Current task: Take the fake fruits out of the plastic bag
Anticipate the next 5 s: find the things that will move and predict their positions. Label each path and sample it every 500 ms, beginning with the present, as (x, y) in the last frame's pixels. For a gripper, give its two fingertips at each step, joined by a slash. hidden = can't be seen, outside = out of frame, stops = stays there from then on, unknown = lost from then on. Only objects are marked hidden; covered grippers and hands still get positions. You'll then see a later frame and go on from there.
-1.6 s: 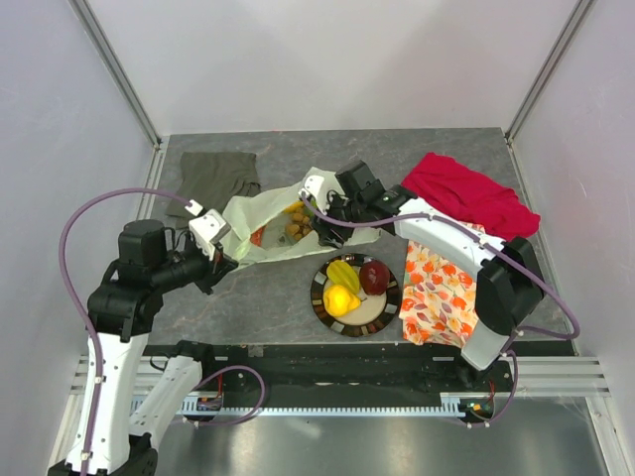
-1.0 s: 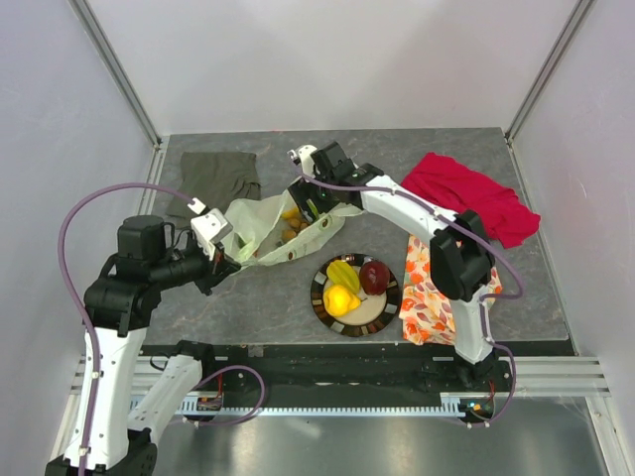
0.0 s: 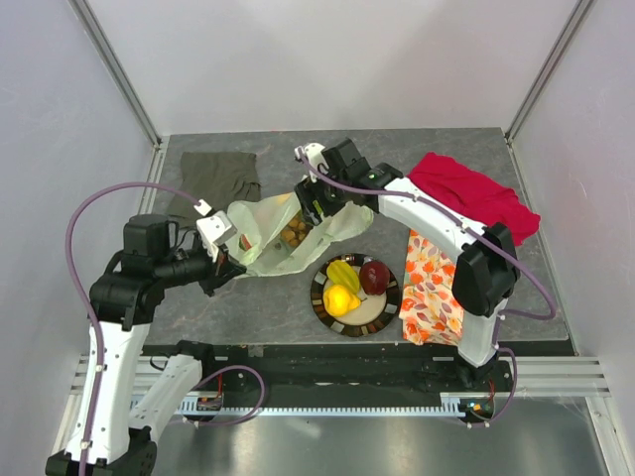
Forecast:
pale green plastic bag: (291, 231) (287, 228) (284, 225) (282, 225) (282, 228) (292, 227) (282, 243) (277, 253) (283, 250) (291, 237) (294, 229)
bright green starfruit: (315, 209) hidden hidden hidden (312, 208) (312, 212) (301, 218) (293, 221) hidden (294, 214) (305, 206)
yellow lemon: (288, 204) (288, 202) (287, 201) (283, 201) (282, 202) (283, 202) (277, 221) (273, 233) hidden (277, 231) (284, 229)
watermelon slice: (246, 243) (247, 240) (247, 238) hidden (245, 243) (247, 243) (252, 254) (257, 264) (259, 267) (265, 255) (266, 243)
bunch of small brown longans: (295, 230) (295, 225) (296, 220) (294, 221) (295, 226) (298, 227) hidden hidden (293, 251) (300, 243) (305, 242)
robot's left gripper: (246, 268)/(246, 268) (253, 256)/(253, 256) (251, 264)/(251, 264) (248, 276)/(248, 276) (247, 274)/(247, 274) (251, 268)/(251, 268) (241, 272)/(241, 272) (243, 290)/(243, 290) (249, 276)/(249, 276) (241, 259)/(241, 259) (233, 220)/(233, 220)
robot's right gripper: (304, 220)/(321, 205) (299, 225)/(305, 220) (300, 209)/(314, 206) (306, 206)/(321, 203) (315, 215)/(315, 215) (312, 213)/(312, 213) (299, 218)/(319, 212) (279, 221)/(304, 212) (293, 238)/(307, 229) (304, 214)/(313, 206) (310, 239)/(316, 230)

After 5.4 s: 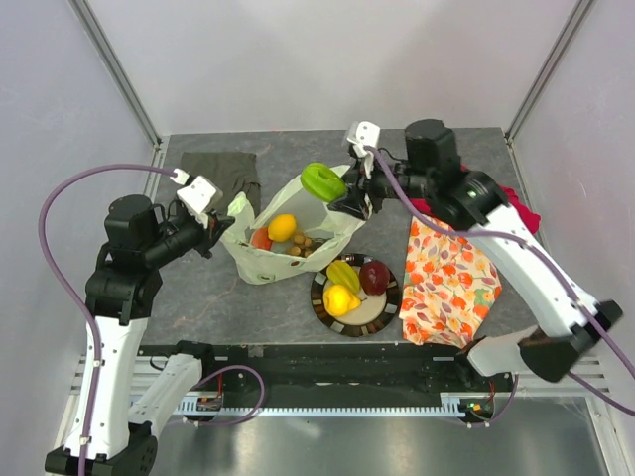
pale green plastic bag: (291, 231) (294, 226) (295, 223) (296, 223) (297, 225) (289, 235) (274, 253) (265, 258) (257, 257) stops
bright green starfruit: (323, 182) (349, 275) (355, 317) (356, 320) (360, 314) stops
yellow lemon: (282, 228) (282, 228) (282, 228) (282, 228) (282, 228) (283, 229) (284, 235) (268, 247) (252, 254) (255, 250) (257, 249)
watermelon slice: (262, 240) (262, 240) (262, 240) (261, 241) (260, 243) (260, 251) (258, 266) (246, 275) (235, 277) (235, 275) (243, 275)
bunch of small brown longans: (304, 244) (302, 241) (300, 239) (300, 240) (300, 241) (300, 242) hidden hidden (279, 272) stops
robot's left gripper: (234, 218)/(234, 218) (231, 217)/(231, 217) (225, 216)/(225, 216) (224, 216)/(224, 216) (227, 222)/(227, 222) (223, 262)/(223, 262) (210, 290)/(210, 290) (190, 304)/(190, 304) (208, 310)/(208, 310) (214, 313)/(214, 313) (218, 314)/(218, 314)
robot's right gripper: (328, 206)/(334, 186) (374, 308)/(370, 288) (371, 327)/(364, 308) (367, 337)/(357, 310) (355, 307)/(348, 272) (288, 254)/(292, 234) (309, 295)/(312, 276) (277, 273)/(286, 257) (245, 259)/(268, 242) (245, 254)/(267, 247) (262, 249)/(267, 246)

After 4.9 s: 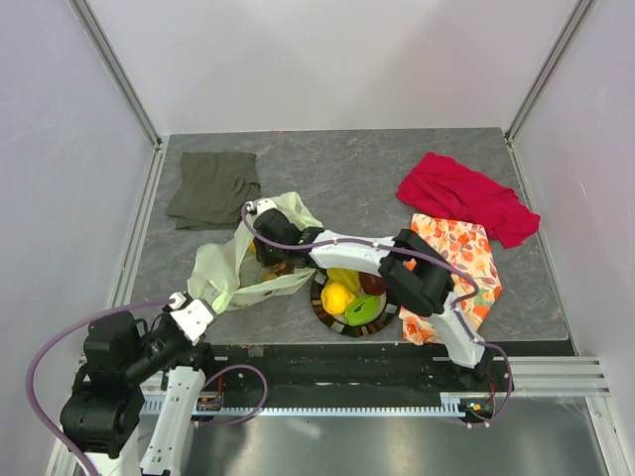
pale green plastic bag: (256, 256) (270, 256) (264, 268) (258, 265) (258, 267) (262, 262) (268, 258) (273, 252) stops
yellow lemon: (257, 249) hidden hidden hidden hidden (288, 260) (301, 263) (374, 284) (373, 272) (368, 246) (361, 257)
watermelon slice: (236, 277) (266, 270) (254, 286) (250, 284) (249, 278) (251, 271) (252, 262) stops
bunch of small brown longans: (278, 271) (290, 262) hidden (274, 285) (274, 282) (279, 279) (280, 278) (279, 275) stops
robot's left gripper: (217, 314)/(217, 314) (216, 315)/(216, 315) (187, 312)/(187, 312) (193, 319)/(193, 319) (196, 314)/(196, 314) (203, 315)/(203, 315) (213, 291)/(213, 291) (208, 283)/(208, 283) (204, 278)/(204, 278) stops
robot's right gripper: (259, 256)/(264, 254) (266, 243)/(271, 237) (268, 289)/(280, 274) (245, 262)/(266, 240) (266, 266)/(285, 248) (263, 252)/(276, 235) (270, 271)/(274, 248) (347, 294)/(350, 271) (347, 280)/(354, 261) (343, 250)/(351, 236) (338, 260)/(345, 247)

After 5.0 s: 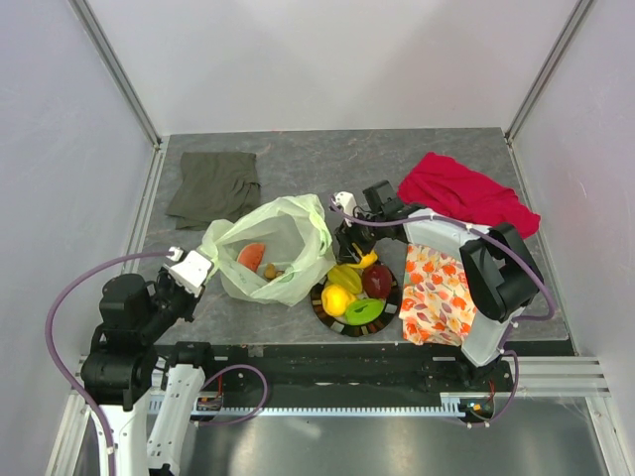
pale green plastic bag: (272, 250) (272, 250) (272, 251) (273, 257) (265, 264) (257, 271) (254, 270) (251, 268) (253, 266) (258, 266) (252, 276)
watermelon slice: (251, 257) (251, 257) (250, 258) (248, 265) (248, 271) (247, 277) (246, 278) (245, 279) (246, 275) (241, 264) (243, 280)
bunch of small brown longans: (275, 273) (275, 273) (276, 274) (279, 278) (280, 282) (282, 285) (277, 286) (275, 286) (276, 280) (280, 271) (279, 275)
robot's left gripper: (205, 277)/(205, 277) (206, 277)/(206, 277) (209, 278)/(209, 278) (201, 298)/(201, 298) (187, 304)/(187, 304) (187, 312)/(187, 312) (185, 315)/(185, 315) (187, 314)/(187, 314) (191, 313)/(191, 313) (198, 306)/(198, 306) (187, 311)/(187, 311)
robot's right gripper: (338, 262)/(346, 248) (338, 272)/(351, 253) (343, 246)/(358, 224) (292, 235)/(294, 222) (306, 322)/(307, 310) (260, 287)/(266, 266) (236, 279)/(257, 257) (235, 283)/(259, 267) (238, 276)/(244, 269) (244, 249)/(246, 243) (251, 275)/(254, 271)

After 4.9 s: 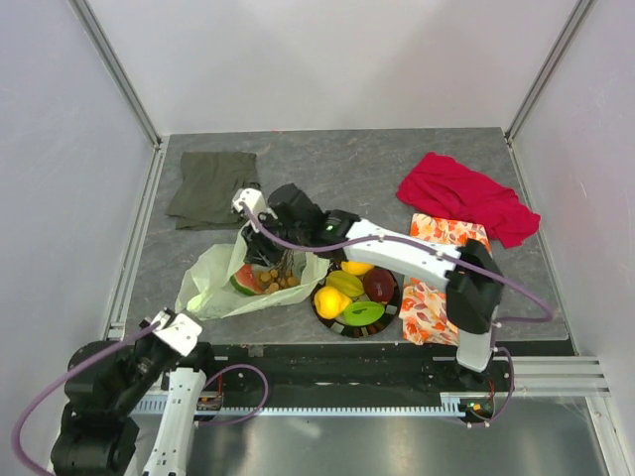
pale green plastic bag: (253, 277) (249, 274) (246, 274) (245, 273) (243, 264) (246, 259) (249, 254) (254, 249) (256, 239) (257, 234) (257, 234)
watermelon slice: (245, 280) (238, 282) hidden hidden (218, 258) (223, 264) (231, 261) (256, 256) (316, 282) (347, 292) (349, 286)
bunch of small brown longans: (279, 275) hidden (252, 296) hidden (267, 273) (270, 273) (276, 265) (276, 259) (271, 252) stops
robot's left gripper: (190, 309)/(190, 309) (187, 313)/(187, 313) (186, 313)/(186, 313) (183, 314)/(183, 314) (192, 315)/(192, 315) (200, 306)/(200, 306) (201, 306)/(201, 306) (204, 296)/(204, 296) (210, 276)/(210, 276) (210, 268)/(210, 268) (210, 268)/(210, 268)
robot's right gripper: (245, 261)/(248, 256) (253, 315)/(261, 297) (222, 300)/(240, 274) (236, 281)/(239, 278) (232, 259)/(233, 256) (232, 278)/(234, 274) (251, 276)/(253, 272) (270, 258)/(270, 252) (356, 300)/(354, 293) (368, 301)/(368, 294) (361, 318)/(361, 284)

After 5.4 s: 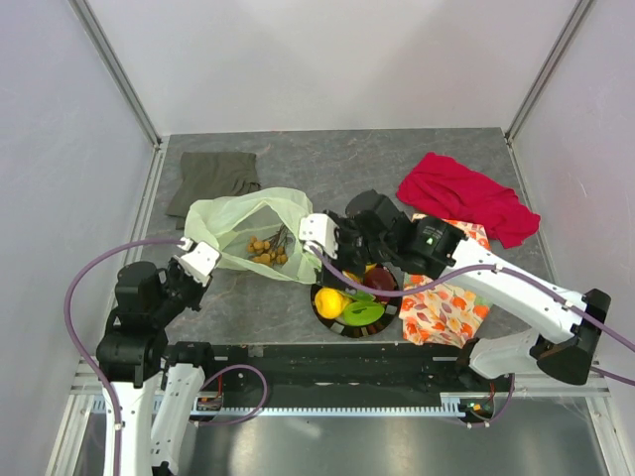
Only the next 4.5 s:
pale green plastic bag: (257, 234) (253, 245) (248, 253) (241, 253) (243, 254) (253, 252) (256, 241) (248, 243) (240, 259) (237, 267)
bunch of small brown longans: (269, 248) (269, 253) (269, 258) (267, 262) (271, 263) (272, 259) (293, 257) (349, 262) (379, 272) (374, 277)
robot's left gripper: (211, 270)/(211, 270) (206, 290)/(206, 290) (206, 312)/(206, 312) (202, 311)/(202, 311) (205, 312)/(205, 312) (210, 313)/(210, 313) (209, 277)/(209, 277) (170, 237)/(170, 237) (151, 247)/(171, 250) (154, 252)/(185, 258)
robot's right gripper: (323, 285)/(326, 246) (272, 269)/(276, 251) (256, 240)/(269, 231) (262, 246)/(277, 240) (267, 253)/(267, 253) (258, 244)/(258, 244) (277, 250)/(277, 250) (341, 230)/(341, 230) (374, 259)/(374, 259) (360, 261)/(360, 261)

